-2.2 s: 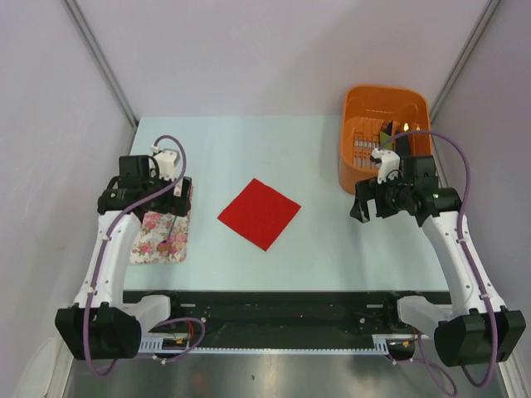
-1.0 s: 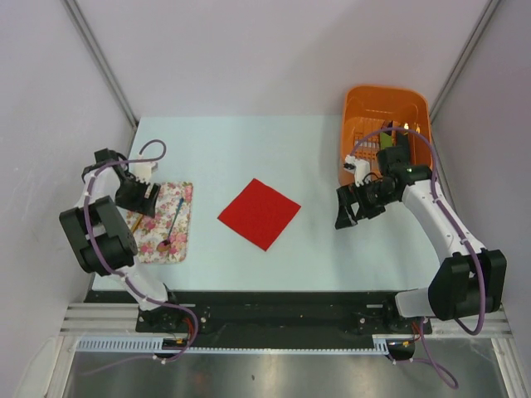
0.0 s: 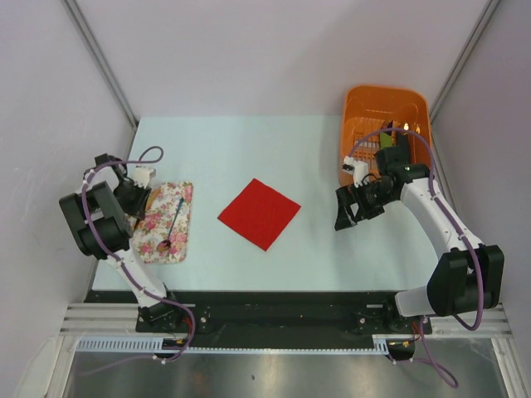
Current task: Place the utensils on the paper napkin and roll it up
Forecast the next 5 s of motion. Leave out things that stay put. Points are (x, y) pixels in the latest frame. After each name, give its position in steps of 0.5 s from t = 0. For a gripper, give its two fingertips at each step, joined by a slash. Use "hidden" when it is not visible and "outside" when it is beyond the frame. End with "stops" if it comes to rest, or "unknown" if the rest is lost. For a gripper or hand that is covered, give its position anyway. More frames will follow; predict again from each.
gold knife: (144, 214) (144, 213) (153, 203) (199, 185) (240, 185) (256, 198) stops
robot's left gripper: (137, 217)/(144, 219) (143, 219)/(143, 219) (149, 215)/(149, 215) (200, 184)/(200, 184) (251, 191)/(251, 191) (259, 200)/(259, 200) (258, 202)/(258, 202) (258, 203)/(259, 203) (252, 197)/(263, 195) (163, 165)/(187, 162) (162, 218)/(177, 220)
robot's right gripper: (336, 228)/(354, 220) (336, 228)/(354, 220) (336, 227)/(354, 219) (337, 223)/(356, 214) (336, 220)/(356, 212) (334, 213)/(353, 206) (333, 212)/(352, 205) (333, 214)/(352, 207) (333, 214)/(352, 207) (329, 197)/(349, 185) (319, 175)/(337, 166)

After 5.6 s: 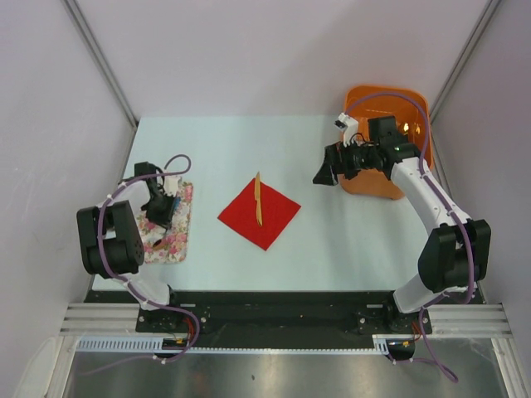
iridescent spoon: (168, 222) (169, 217) (204, 220) (239, 234) (249, 235) (254, 218) (265, 172) (255, 162) (244, 164) (240, 171) (240, 174)
robot's left gripper: (168, 227)/(170, 227) (169, 224)/(169, 224) (190, 196)/(190, 196) (236, 236)/(236, 236) (243, 231)/(243, 231) (250, 209)/(241, 229) (201, 152)/(226, 173) (230, 161)/(240, 164) (235, 159)/(239, 161) (239, 160)/(239, 160) (238, 164)/(238, 164)
robot's right gripper: (314, 181)/(330, 172) (321, 179)/(337, 173) (318, 174)/(333, 167) (268, 218)/(276, 211) (249, 248)/(256, 245) (255, 246)/(255, 246) (265, 196)/(265, 196) (247, 198)/(247, 198) (241, 195)/(241, 195) (238, 201)/(238, 201) (266, 161)/(280, 153)

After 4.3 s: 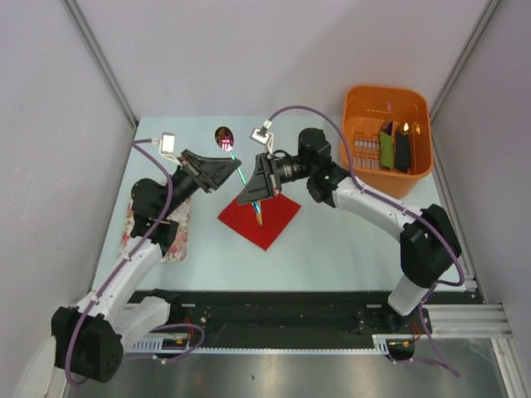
iridescent spoon: (240, 170) (241, 172) (240, 177) (239, 183) (238, 186) (238, 186) (242, 185) (266, 183) (269, 200) (265, 197) (263, 197)
robot's left gripper: (237, 159)/(239, 160) (240, 162)/(240, 162) (236, 173)/(236, 173) (237, 175)/(237, 175) (237, 178)/(237, 178) (238, 178)/(238, 178) (238, 178)/(238, 178) (215, 193)/(228, 182) (203, 194)/(219, 185) stops
robot's right gripper: (237, 201)/(237, 201) (251, 179)/(260, 174) (247, 185)/(260, 175) (238, 192)/(246, 186) (236, 192)/(240, 188) (237, 190)/(241, 188) (239, 190)/(239, 190) (266, 187)/(266, 187) (268, 203)/(268, 203) (264, 200)/(264, 200) (263, 201)/(263, 201)

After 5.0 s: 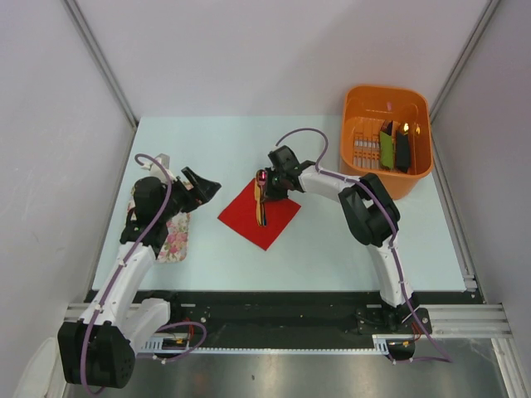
robot's left gripper: (202, 193)/(218, 184) (203, 196)/(218, 187) (204, 198)/(219, 189) (205, 198)/(220, 189) (205, 198)/(220, 189) (205, 198)/(220, 190) (205, 199)/(220, 190) (206, 200)/(222, 193) (251, 218)/(259, 234) (264, 240)/(265, 255) (270, 244)/(269, 257)
robot's right gripper: (263, 201)/(263, 201) (260, 201)/(260, 201) (253, 198)/(253, 198) (264, 195)/(264, 195) (263, 197)/(263, 197) (262, 198)/(262, 198) (260, 198)/(261, 198) (260, 198)/(262, 198) (269, 189)/(272, 189) (275, 201)/(277, 201) (284, 195)/(286, 196)

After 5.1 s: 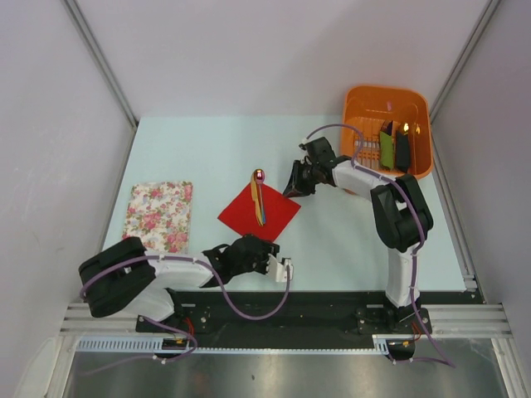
gold knife: (256, 199) (257, 204) (258, 212) stops
iridescent spoon: (261, 196) (262, 200) (264, 209) (265, 213) stops
red paper napkin: (259, 214) (260, 219) (262, 226) stops
robot's left gripper: (271, 242)/(270, 255) (268, 249)/(268, 249) (270, 262)/(270, 262) (271, 251)/(271, 251) (265, 240)/(265, 240) (265, 231)/(265, 231) (264, 228)/(264, 229) (263, 223)/(265, 231) (261, 222)/(263, 231) (252, 218)/(258, 226) (257, 242)/(259, 242)
robot's right gripper: (284, 195)/(287, 195) (285, 195)/(287, 196) (286, 198)/(288, 199) (285, 199)/(287, 200) (285, 204)/(287, 205) (288, 221)/(290, 222) (282, 232)/(284, 233) (278, 237)/(280, 238) (276, 245)/(278, 246) stops

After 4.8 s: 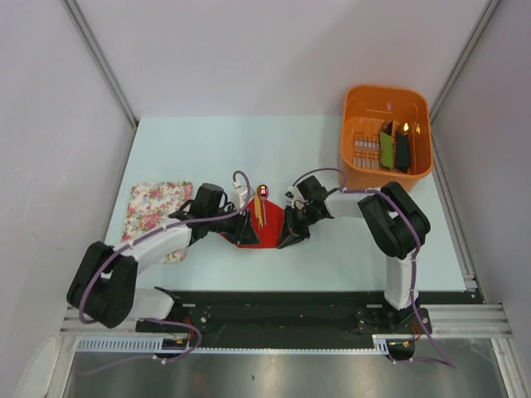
robot's right gripper: (278, 246)/(279, 246) (278, 245)/(278, 246) (274, 242)/(274, 242) (272, 241)/(272, 241) (271, 241)/(271, 241) (273, 240)/(273, 240) (275, 242)/(275, 242) (282, 244)/(283, 244) (289, 235)/(292, 236) (289, 226)/(293, 227) (272, 238)/(274, 238)

